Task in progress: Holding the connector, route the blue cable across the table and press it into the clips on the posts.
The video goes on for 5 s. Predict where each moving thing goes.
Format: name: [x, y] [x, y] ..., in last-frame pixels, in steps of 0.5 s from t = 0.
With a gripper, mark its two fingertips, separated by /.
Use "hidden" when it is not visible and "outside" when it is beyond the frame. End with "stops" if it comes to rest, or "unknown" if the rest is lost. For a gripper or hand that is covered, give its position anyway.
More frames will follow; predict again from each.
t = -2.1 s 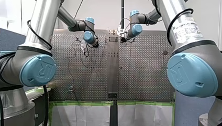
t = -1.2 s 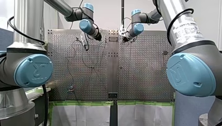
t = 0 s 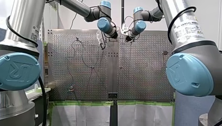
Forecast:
left gripper: [115, 39]/[117, 37] [113, 40]/[116, 38] [113, 41]/[116, 40] [113, 41]/[115, 40] [112, 42]/[115, 41] [112, 43]/[114, 42] [112, 44]/[114, 42] [112, 44]/[114, 43] [112, 49]/[114, 48] [112, 53]/[114, 52] [111, 58]/[114, 57]

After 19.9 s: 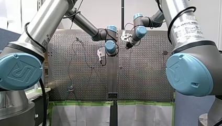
right gripper: [126, 48]/[127, 49] [126, 48]/[127, 49] [126, 48]/[127, 49] [126, 48]/[127, 49] [126, 48]/[127, 49] [126, 48]/[127, 49] [126, 48]/[127, 49] [126, 48]/[127, 49] [126, 48]/[127, 49] [126, 52]/[128, 53] [127, 55]/[129, 57]

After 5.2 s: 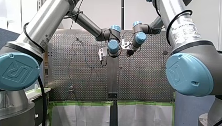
left gripper: [112, 55]/[115, 54] [111, 54]/[113, 53] [110, 53]/[112, 53] [109, 55]/[112, 54] [109, 60]/[112, 59] [110, 66]/[113, 65] [112, 68]/[114, 67] stops
right gripper: [127, 56]/[129, 57] [126, 51]/[128, 52] [124, 44]/[126, 45] [126, 48]/[128, 49] [128, 55]/[130, 56] [129, 60]/[131, 61] [130, 62]/[132, 63] stops

